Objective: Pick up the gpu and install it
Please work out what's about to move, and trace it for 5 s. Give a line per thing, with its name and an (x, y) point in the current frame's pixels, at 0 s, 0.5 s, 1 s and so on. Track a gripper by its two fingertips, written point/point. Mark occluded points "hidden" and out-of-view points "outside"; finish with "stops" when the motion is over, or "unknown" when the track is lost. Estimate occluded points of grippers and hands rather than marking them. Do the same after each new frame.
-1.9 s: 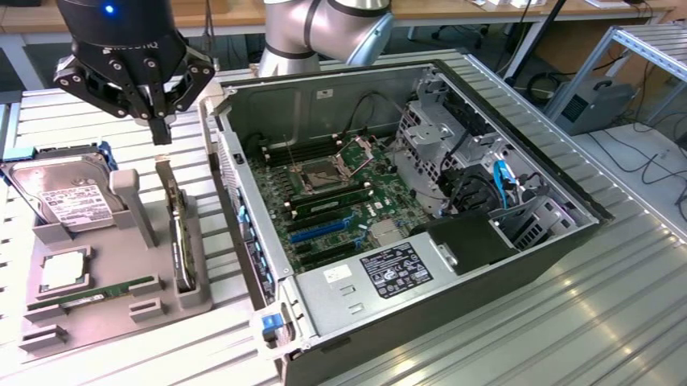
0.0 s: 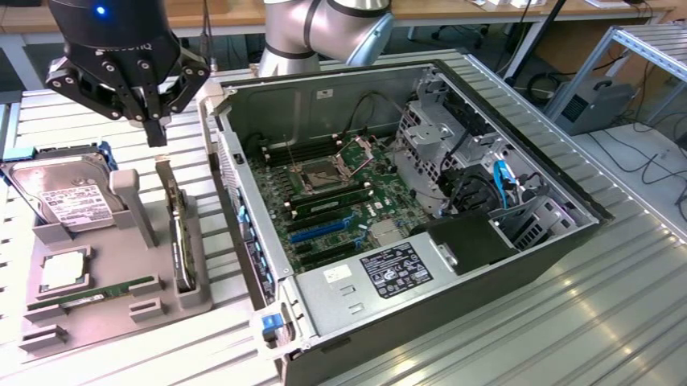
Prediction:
gripper: (159, 140)/(158, 140) (159, 142)/(159, 142) (159, 143)/(159, 143) (160, 145)/(159, 145) (160, 146)/(159, 146) (160, 148)/(160, 149) (161, 152)/(161, 152) (162, 155)/(161, 155) (162, 157)/(162, 158) stops

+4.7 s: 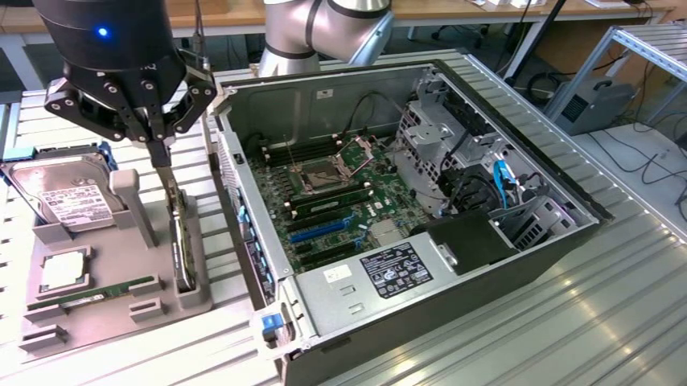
gripper: (163, 160)/(162, 160) (163, 162)/(163, 162) (164, 164)/(163, 164) (164, 167)/(164, 167) (165, 171)/(165, 171) (165, 172)/(165, 172) (165, 172)/(165, 172) (165, 172)/(165, 172) (173, 171)/(158, 174) (184, 169)/(145, 175) (186, 168)/(143, 175)

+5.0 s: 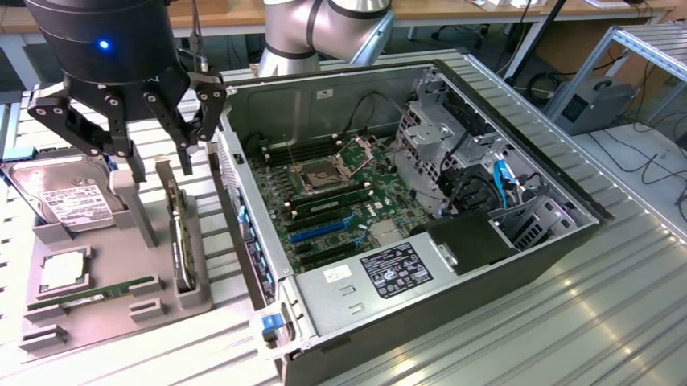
gripper: (186, 168)/(143, 175) (186, 168)/(143, 174) (186, 171)/(145, 177) (187, 173)/(145, 180) (188, 175)/(146, 182) (188, 178)/(147, 185) (189, 180)/(148, 187) (191, 188)/(152, 195) (191, 191)/(153, 198) (187, 194)/(150, 200) (187, 197)/(150, 203)

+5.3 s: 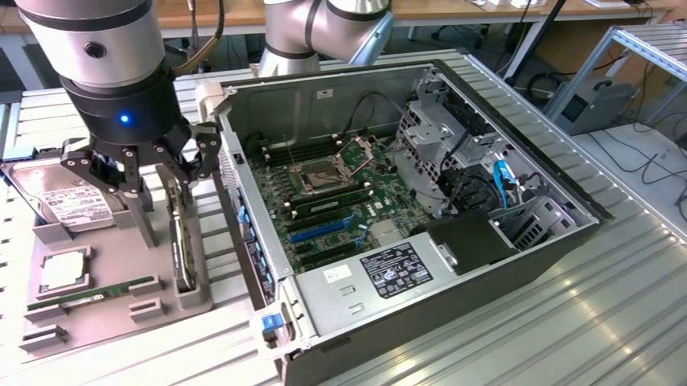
gripper: (187, 198)/(151, 205) (188, 201)/(152, 208) (188, 203)/(153, 210) (189, 206)/(154, 213) (190, 209)/(155, 216) (191, 212)/(156, 218) (192, 214)/(158, 221) stops

